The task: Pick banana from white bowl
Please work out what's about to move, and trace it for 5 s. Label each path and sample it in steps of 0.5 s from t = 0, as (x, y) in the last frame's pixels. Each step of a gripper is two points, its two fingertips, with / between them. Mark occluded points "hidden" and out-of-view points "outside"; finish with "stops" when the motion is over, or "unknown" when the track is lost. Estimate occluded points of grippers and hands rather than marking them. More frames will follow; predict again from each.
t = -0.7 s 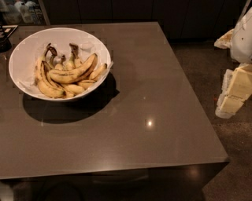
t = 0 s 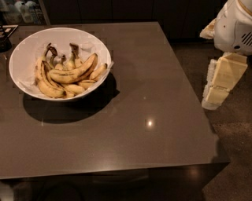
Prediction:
robot gripper: (209, 107)/(202, 35) (199, 104)/(188, 33) (178, 93)/(166, 26) (153, 80)/(142, 17) (140, 74)/(128, 12) (129, 73)/(117, 13) (115, 76)/(101, 22) (106, 76)/(91, 32) (98, 77)/(82, 41) (91, 77)/(74, 50) (88, 79)/(73, 56)

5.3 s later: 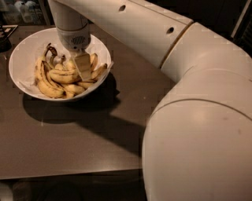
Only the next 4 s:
spotted yellow banana: (74, 73) (74, 73) (74, 73) (74, 73) (73, 73) (73, 70) (73, 68) (73, 65) (74, 65)
robot gripper: (87, 80)/(73, 58) (86, 82)/(73, 60) (86, 82)/(73, 62) (85, 80)/(75, 64) (83, 78)/(77, 67) (85, 74)/(78, 64) (87, 71)/(80, 60) (90, 68)/(83, 57) (94, 69)/(85, 57)

